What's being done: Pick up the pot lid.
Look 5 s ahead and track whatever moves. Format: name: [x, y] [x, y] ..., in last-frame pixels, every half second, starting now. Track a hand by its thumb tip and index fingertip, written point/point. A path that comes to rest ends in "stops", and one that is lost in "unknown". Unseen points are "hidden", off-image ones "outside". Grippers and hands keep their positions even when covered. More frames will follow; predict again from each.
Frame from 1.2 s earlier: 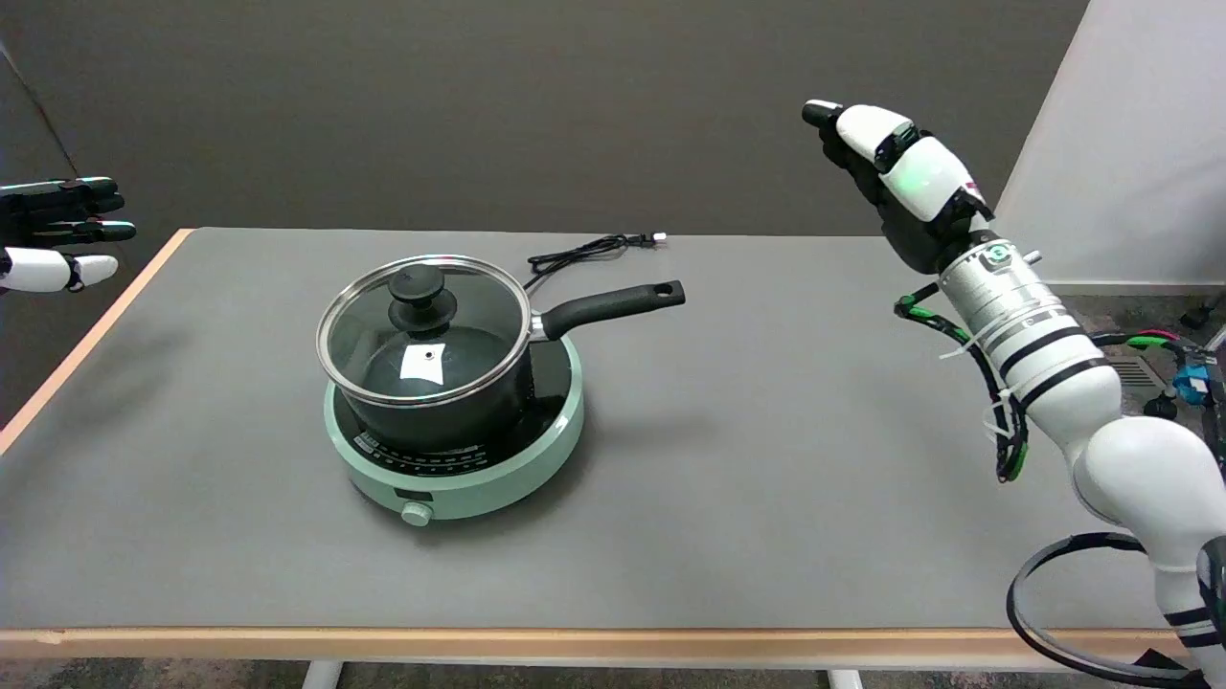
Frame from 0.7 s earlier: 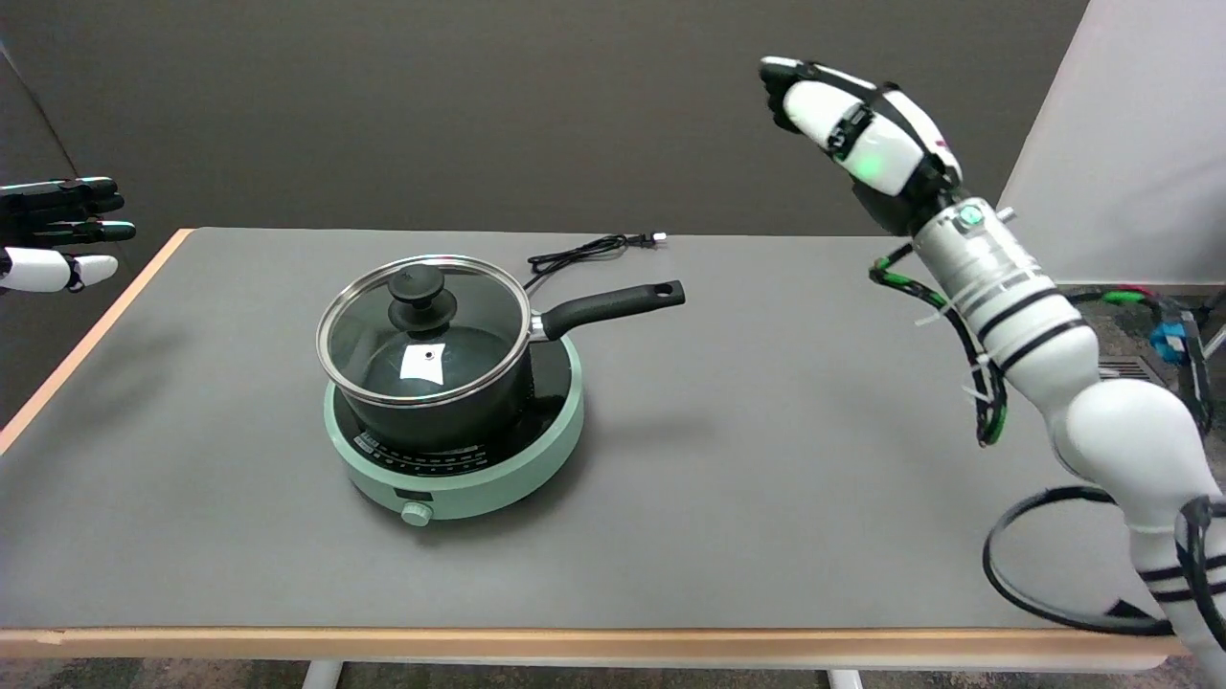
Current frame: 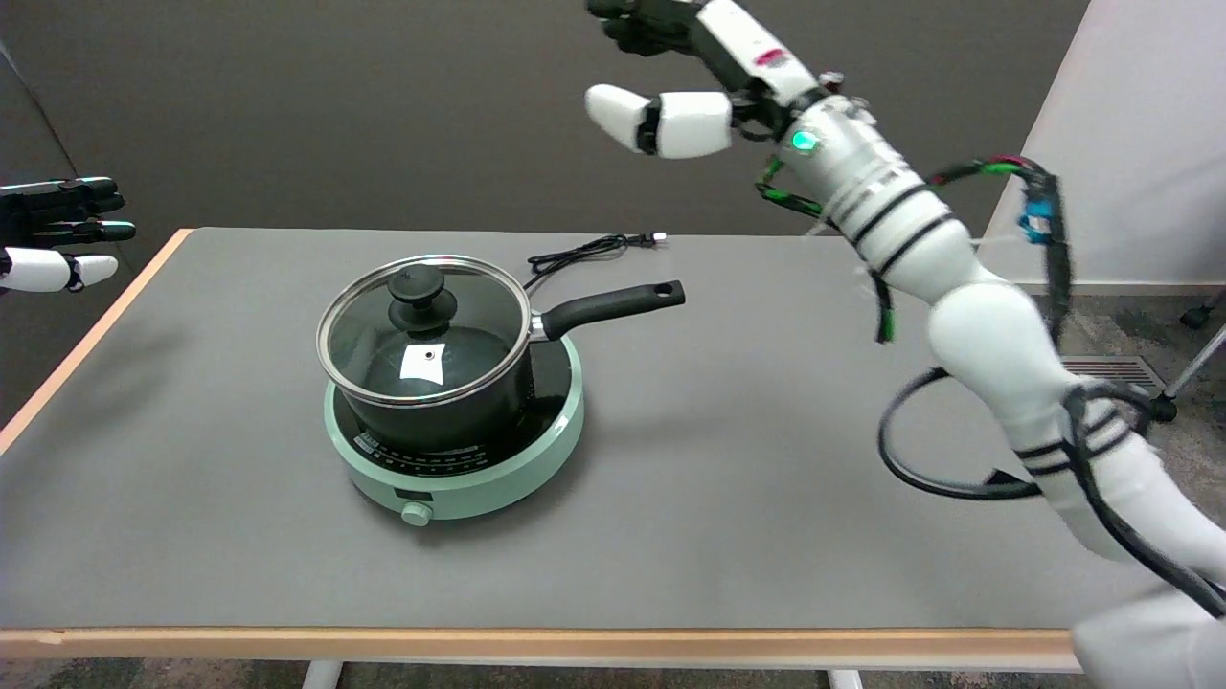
right robot hand: [588, 96]/[588, 2] [452, 126]/[429, 23] [392, 185]/[336, 80] [363, 253]/[281, 150] [363, 311]/[268, 219] [380, 330]/[303, 265] [405, 329]/[333, 277] [424, 320]/[355, 272] [437, 316]/[372, 268] [434, 319]/[369, 273] [427, 325]/[366, 281]

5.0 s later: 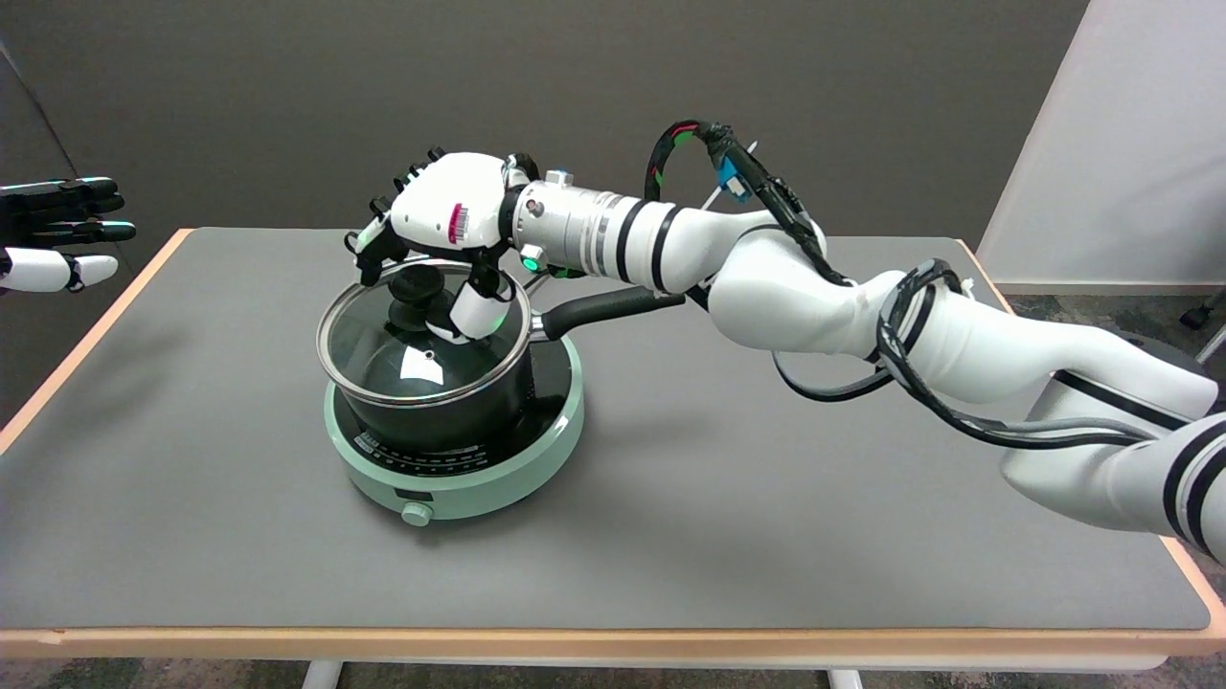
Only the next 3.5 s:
glass pot lid with black knob: [423, 327] [423, 327] [423, 327] [421, 327] [420, 327] [414, 314] [408, 297] [410, 241]
right robot hand: [427, 325]/[366, 281] [423, 322]/[368, 285] [420, 318]/[379, 287] [415, 318]/[384, 286] [411, 318]/[382, 284] [418, 313]/[384, 276] [429, 306]/[387, 266] [435, 251]/[385, 207]

